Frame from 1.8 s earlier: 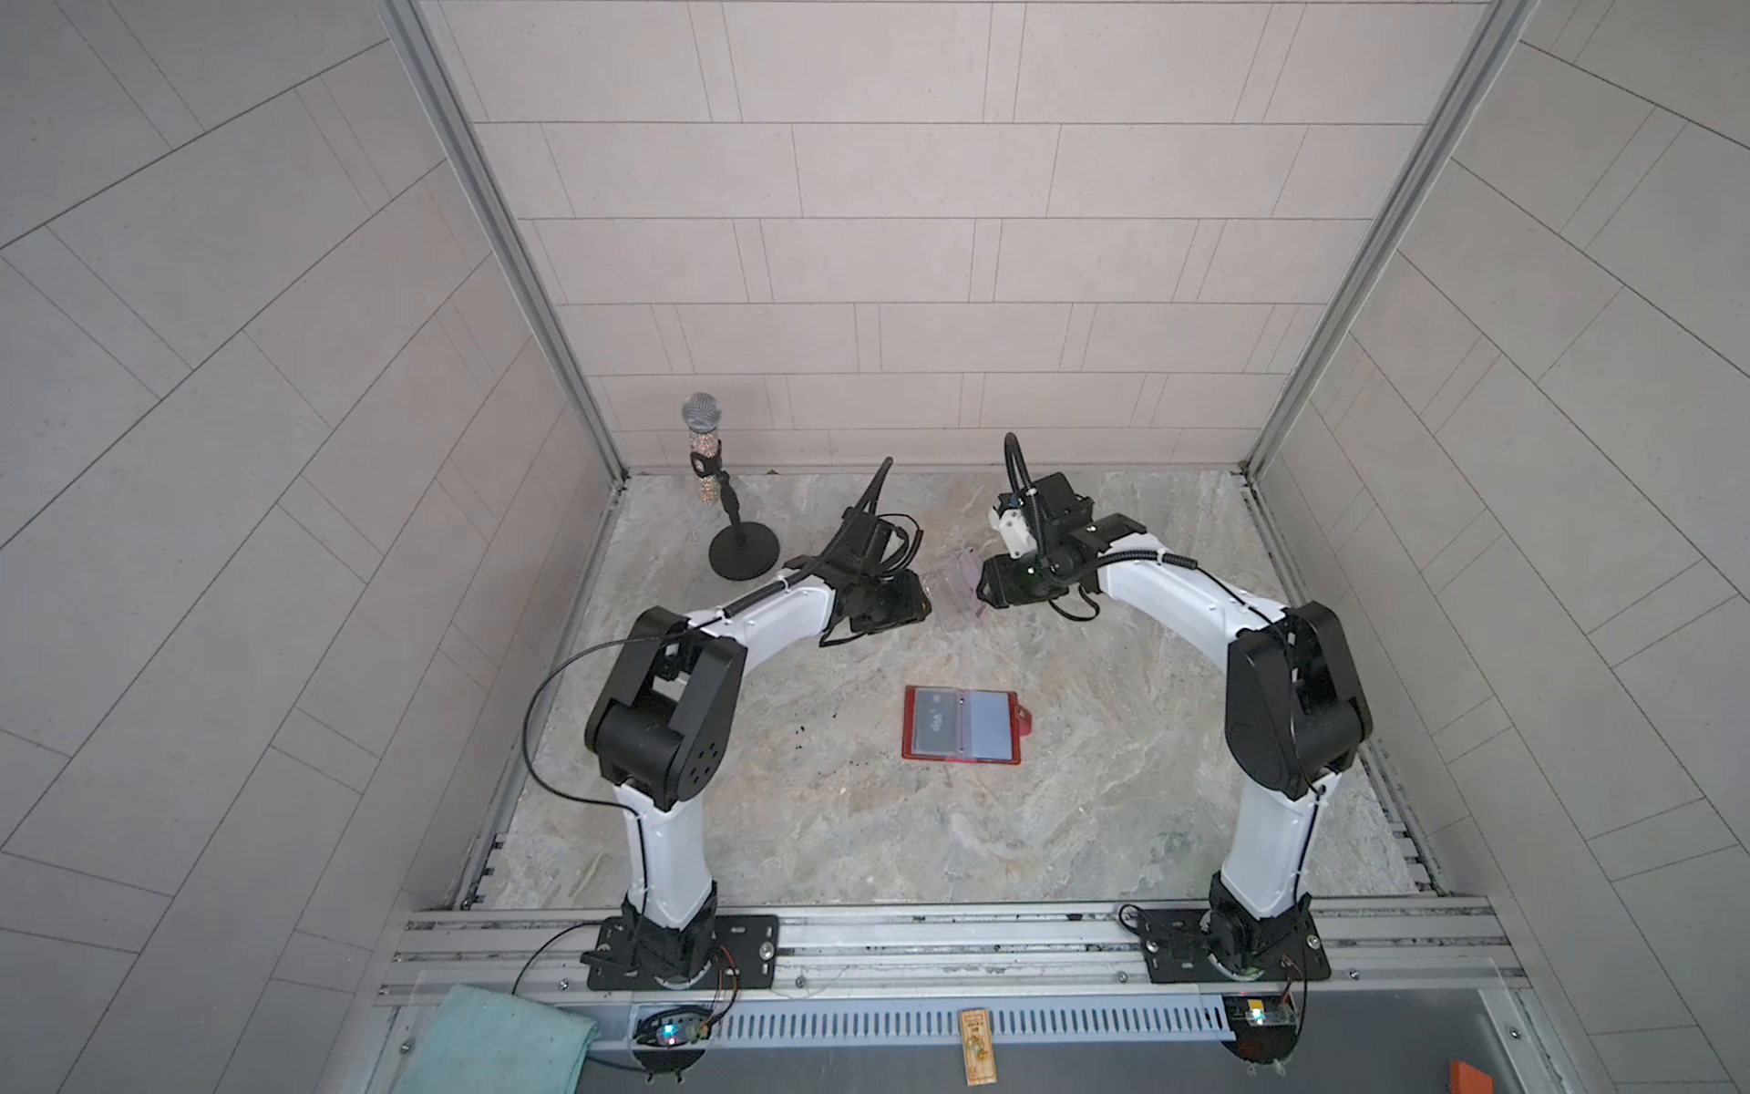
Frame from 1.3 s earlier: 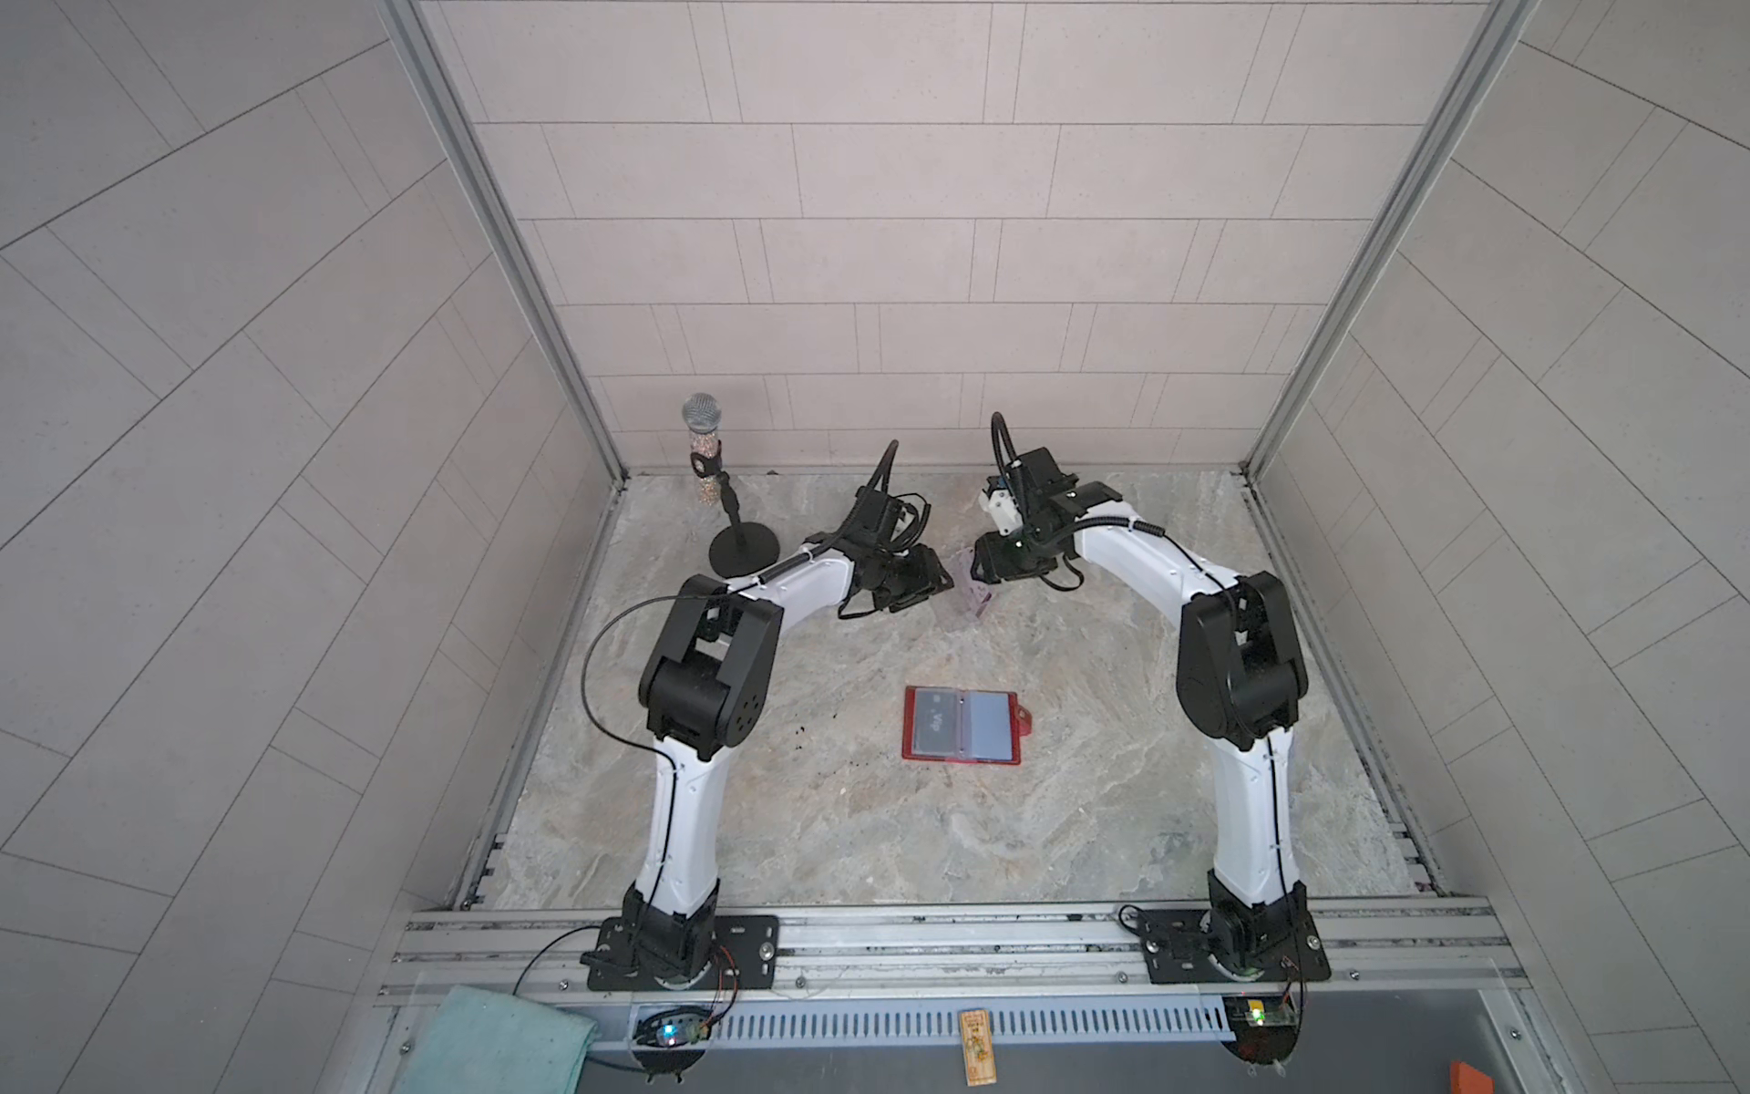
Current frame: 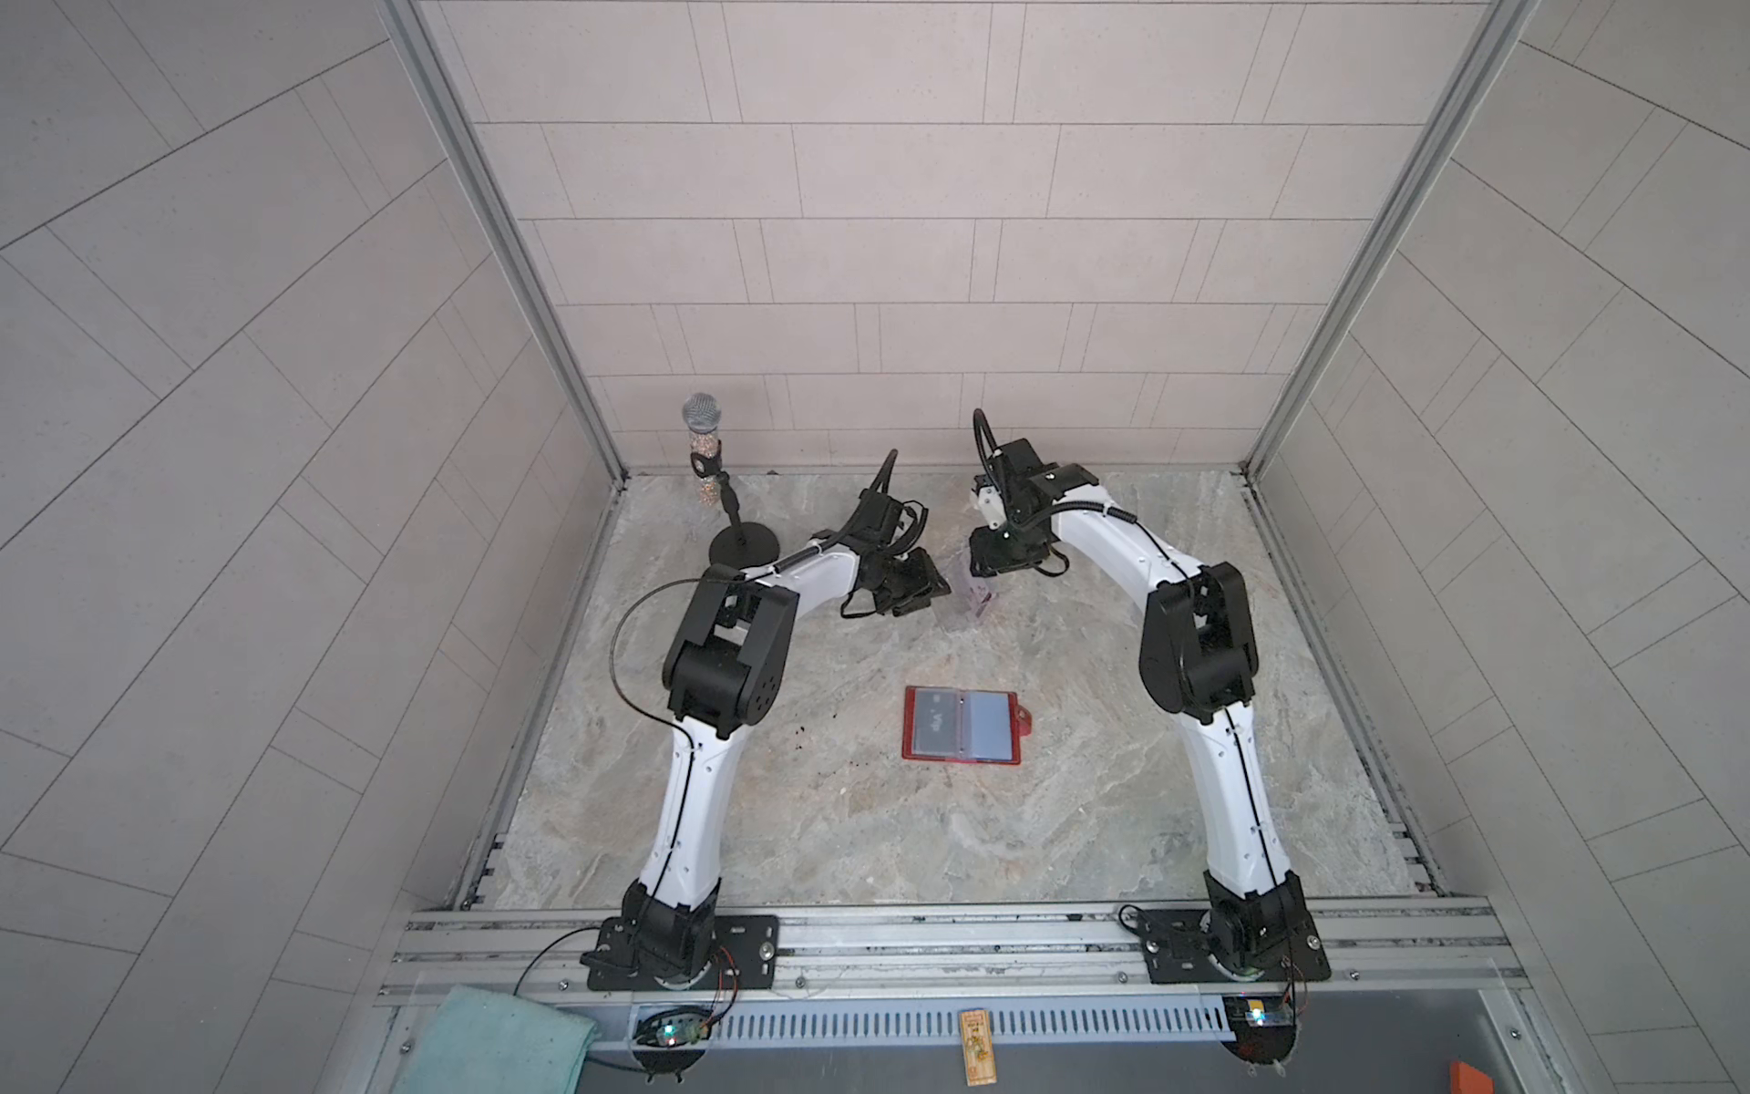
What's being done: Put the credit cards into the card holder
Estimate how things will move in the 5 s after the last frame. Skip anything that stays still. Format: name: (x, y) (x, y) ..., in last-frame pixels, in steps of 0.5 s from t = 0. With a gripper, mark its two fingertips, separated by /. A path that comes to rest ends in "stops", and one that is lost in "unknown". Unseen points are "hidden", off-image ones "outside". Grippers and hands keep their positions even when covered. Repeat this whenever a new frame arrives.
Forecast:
pale pink credit card: (974, 580) (974, 580) (974, 580) (976, 580) (979, 579) (979, 575) (979, 571) (994, 570) (1031, 574) (1036, 626) (1020, 667)
left gripper: (949, 583)/(943, 596) (949, 583)/(943, 596) (949, 583)/(943, 596) (949, 583)/(943, 596) (949, 583)/(943, 596) (949, 583)/(943, 596) (949, 583)/(943, 596) (950, 578)/(944, 591) (951, 566)/(946, 577) (922, 629)/(916, 640) (922, 669)/(916, 679)
right gripper: (971, 566)/(982, 577) (968, 570)/(977, 581) (965, 574)/(974, 585) (965, 574)/(974, 583) (971, 571)/(976, 579) (971, 568)/(976, 576) (970, 565)/(975, 573) (983, 563)/(988, 571) (1020, 561)/(1025, 569) (1036, 626)/(1039, 632) (1018, 666)/(1021, 671)

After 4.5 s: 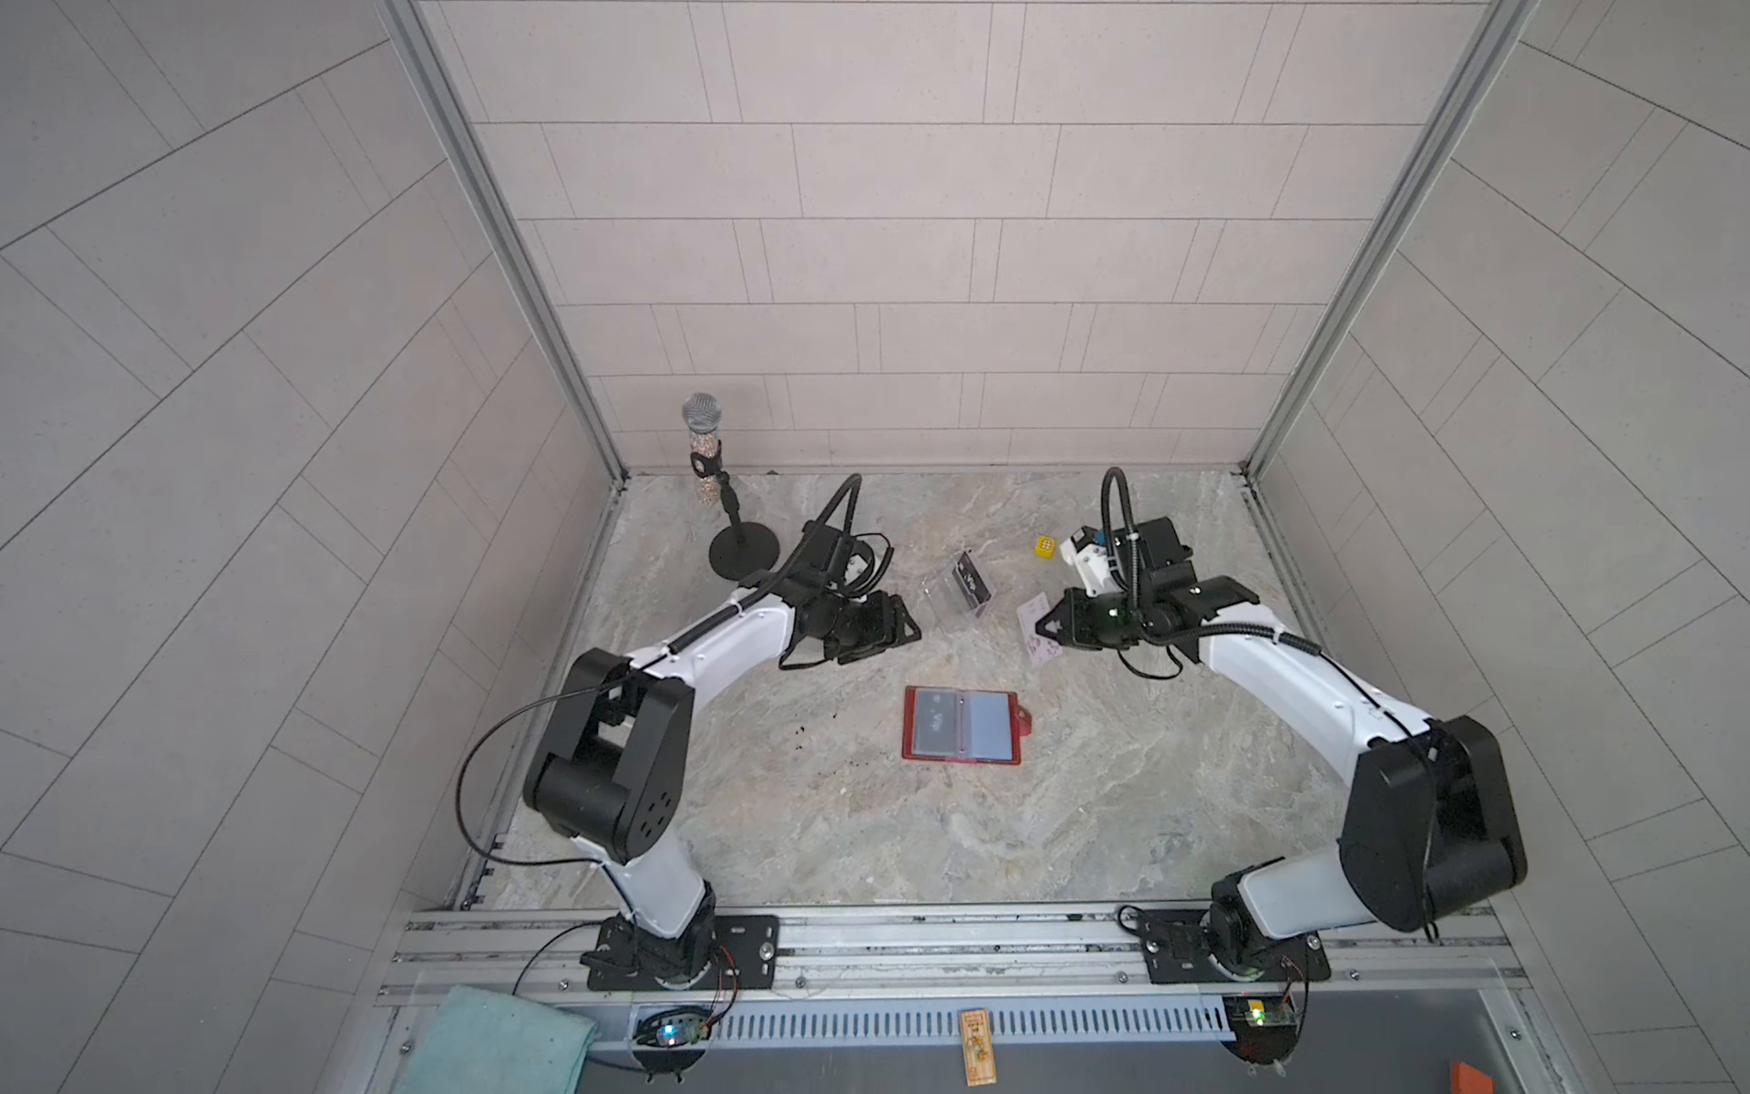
pale pink credit card: (1036, 626) (1020, 667) (1002, 704) (983, 720) stops
left gripper: (922, 629)/(916, 640) (922, 669)/(916, 679) (922, 703)/(917, 713) (922, 714)/(919, 722) (922, 716)/(919, 724) (920, 720)/(918, 728) stops
right gripper: (1036, 626)/(1039, 632) (1018, 666)/(1021, 671) (999, 701)/(1002, 706) (980, 714)/(983, 720) (974, 716)/(977, 721) (969, 715)/(971, 722) (965, 714)/(968, 721) (965, 715)/(967, 721) (963, 719)/(966, 724) (962, 717)/(967, 727) (976, 712)/(983, 725)

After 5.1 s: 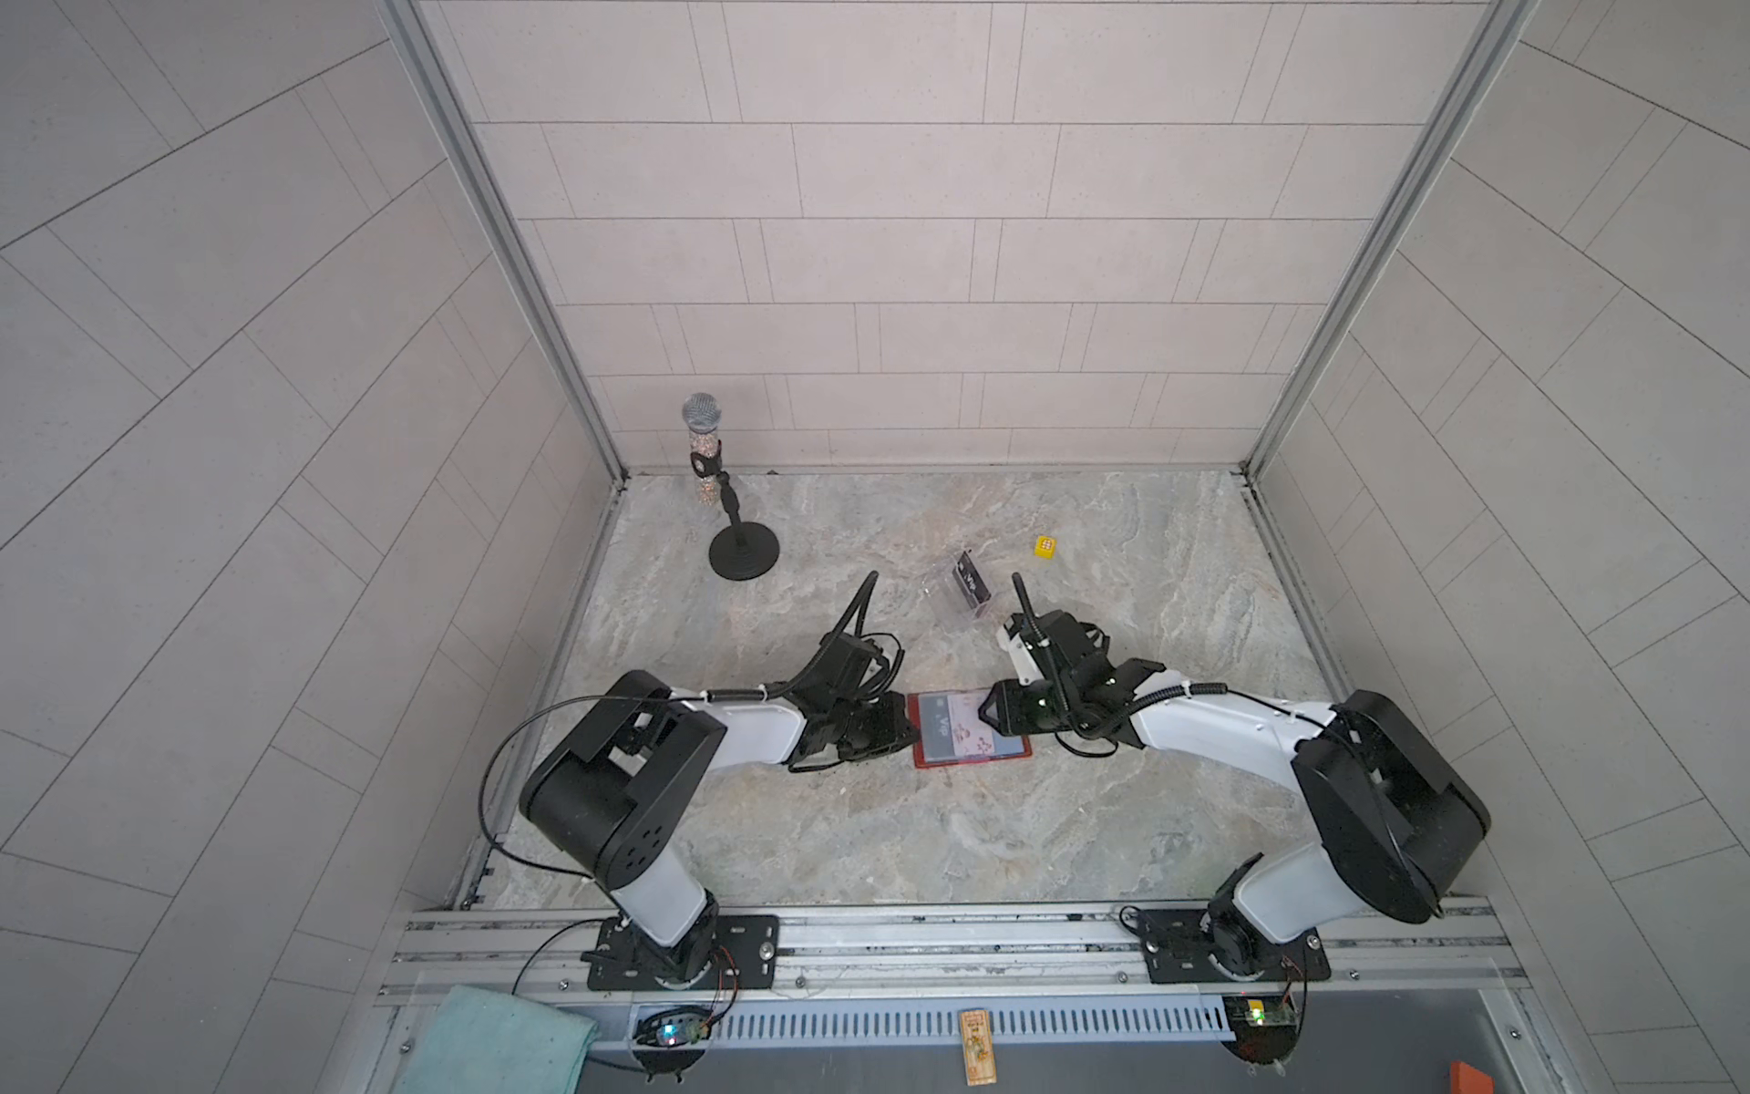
pale pink credit card: (971, 722) (969, 722) (967, 722) (956, 725) (948, 727) (942, 728) (941, 728) (941, 728) (941, 728) (937, 723) (932, 717)
right gripper: (979, 711)/(987, 725) (984, 719)/(992, 734) (986, 725)/(993, 741) (977, 725)/(983, 741) (970, 727)/(977, 743) (977, 721)/(985, 737) (1003, 713)/(1011, 730) (1014, 714)/(1023, 730) (1025, 717)/(1034, 733) (1020, 723)/(1029, 738) (1015, 728)/(1022, 742)

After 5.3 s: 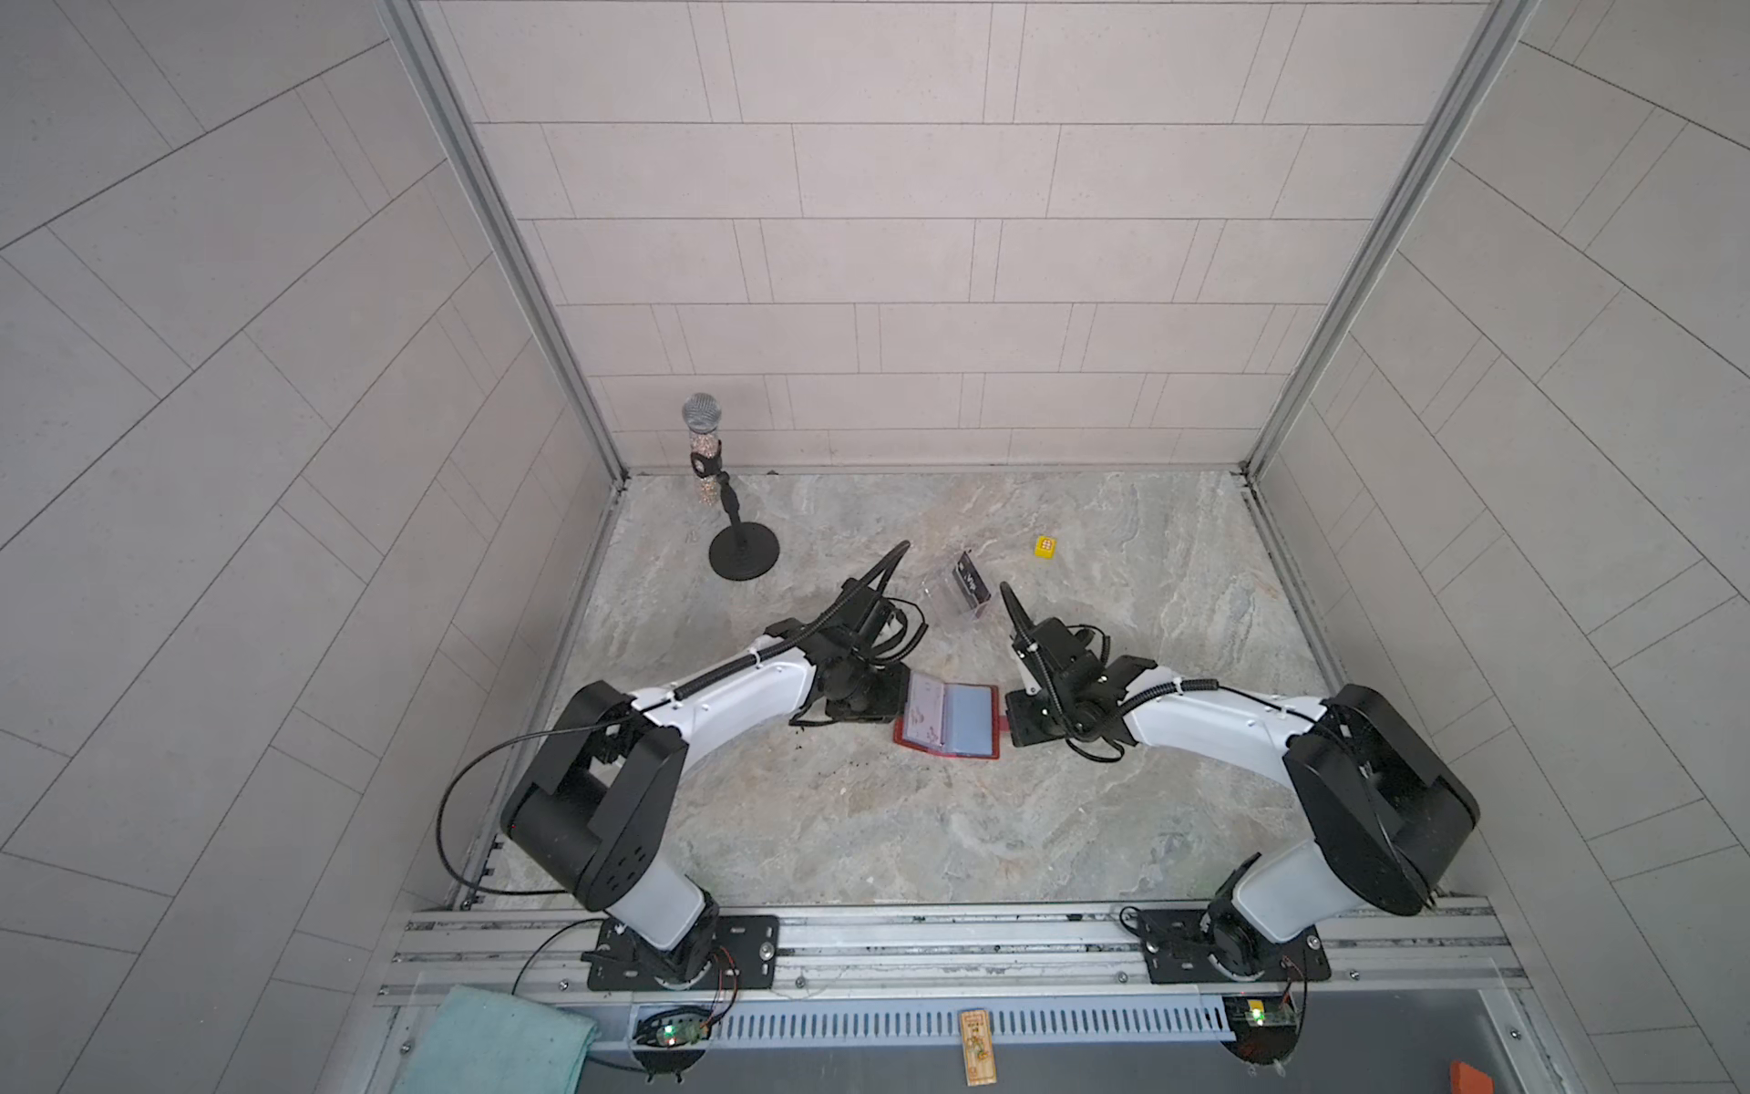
left gripper: (905, 708)/(902, 717) (911, 707)/(909, 715) (927, 708)/(924, 716) (947, 710)/(944, 719) (970, 711)/(967, 719) (980, 720)/(978, 728) stops
right gripper: (1009, 730)/(1014, 744) (1006, 730)/(1014, 747) (1006, 730)/(1014, 747) (1006, 730)/(1014, 747) (1006, 730)/(1014, 747) (1005, 729)/(1014, 746) (1002, 724)/(1011, 743) (994, 720)/(1003, 739) (980, 717)/(991, 733) stops

